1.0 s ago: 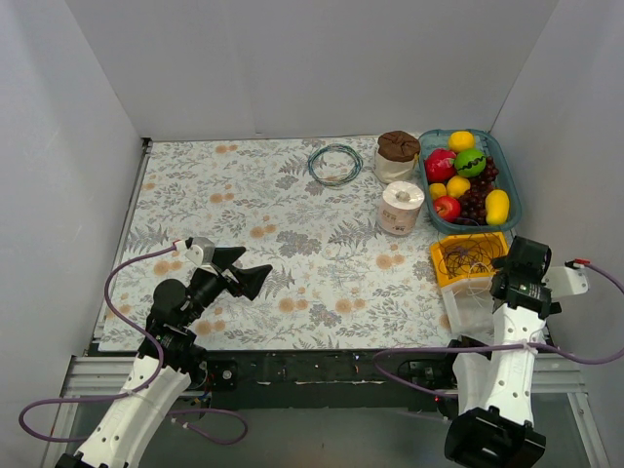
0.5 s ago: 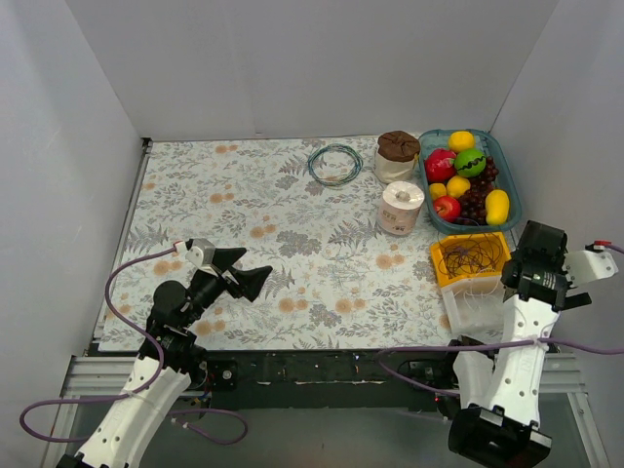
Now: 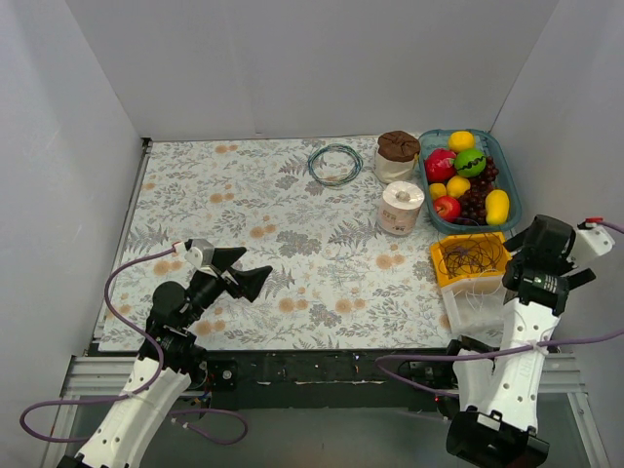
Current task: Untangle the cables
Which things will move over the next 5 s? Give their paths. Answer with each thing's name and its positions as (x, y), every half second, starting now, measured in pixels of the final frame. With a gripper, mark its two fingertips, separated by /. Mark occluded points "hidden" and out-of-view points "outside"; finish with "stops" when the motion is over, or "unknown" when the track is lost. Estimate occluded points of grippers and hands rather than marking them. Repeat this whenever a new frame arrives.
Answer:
thin white cable: (336, 256) (336, 256) (336, 256) (336, 256) (351, 248) (435, 216) (469, 278) (472, 300) (475, 299) (480, 298) (482, 297)
robot's right gripper: (524, 246)/(551, 280) (383, 234)/(413, 219) (347, 267)/(374, 252) (337, 265)/(359, 255) (356, 251)/(356, 251) (444, 192)/(444, 192) (506, 246)/(506, 246) (502, 291)/(502, 291) (502, 291)/(506, 299) (490, 261)/(508, 294) (481, 225)/(516, 245)

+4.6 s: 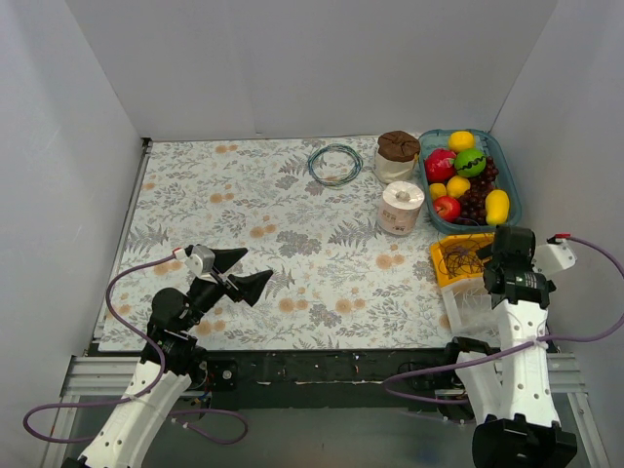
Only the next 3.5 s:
robot's left gripper: (246, 248)/(271, 269) (236, 244)/(265, 259) (201, 243)/(232, 242) (202, 247)/(232, 246) (202, 248)/(232, 247) (202, 246)/(232, 246) (203, 247)/(233, 248) (184, 234)/(216, 228)
robot's right gripper: (493, 257)/(513, 290) (466, 221)/(503, 235) (403, 243)/(436, 239) (405, 245)/(437, 245) (414, 240)/(447, 243) (420, 239)/(454, 241) stops

